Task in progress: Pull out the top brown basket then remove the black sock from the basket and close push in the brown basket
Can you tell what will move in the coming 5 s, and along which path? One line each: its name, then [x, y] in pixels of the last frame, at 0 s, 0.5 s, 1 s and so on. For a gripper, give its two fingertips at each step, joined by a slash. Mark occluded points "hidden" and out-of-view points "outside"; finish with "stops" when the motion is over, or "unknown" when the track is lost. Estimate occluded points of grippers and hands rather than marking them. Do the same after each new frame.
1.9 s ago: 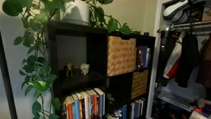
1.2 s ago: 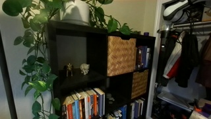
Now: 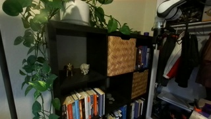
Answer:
gripper: [158, 50]/[154, 50] [155, 50]/[149, 48] [147, 48]/[139, 44] [146, 48]/[137, 44] [141, 44]/[132, 40] [138, 43]/[130, 38] [136, 43]/[128, 38] [134, 46]/[126, 40] [134, 47]/[125, 42] [137, 46]/[128, 42] [140, 46]/[131, 43]

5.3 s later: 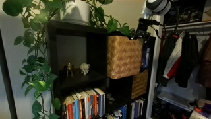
gripper: [143, 46]/[132, 43] [142, 44]/[132, 42] [138, 42]/[129, 40] [138, 36]/[128, 33] [134, 37]/[126, 34] [129, 44]/[123, 42] [128, 47]/[123, 46] [127, 50]/[123, 50] [128, 51]/[123, 52] [126, 51]/[124, 51] [125, 45]/[125, 46]

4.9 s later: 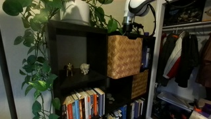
black sock: hidden hidden hidden [129, 34] [131, 29] [132, 25] [132, 25] [132, 25] [133, 29] [134, 32] [134, 32]
gripper: [125, 47]/[125, 47] [126, 39]/[125, 39] [128, 33]/[127, 33] [129, 28]/[128, 28] [131, 20]/[130, 20] [132, 17]/[131, 17] [130, 17]/[130, 17] [132, 19]/[132, 19] [132, 29]/[132, 29] [134, 31]/[133, 31] [138, 31]/[133, 30]

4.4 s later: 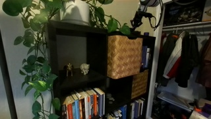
gripper: [134, 31]/[133, 31] [137, 32]/[133, 31] [139, 28]/[132, 26] [141, 25]/[133, 22] [144, 27]/[138, 24] [141, 39]/[139, 38] [137, 44]/[137, 44] [135, 45]/[134, 45] [132, 46]/[131, 46] [129, 47]/[129, 46] [128, 47]/[127, 47]

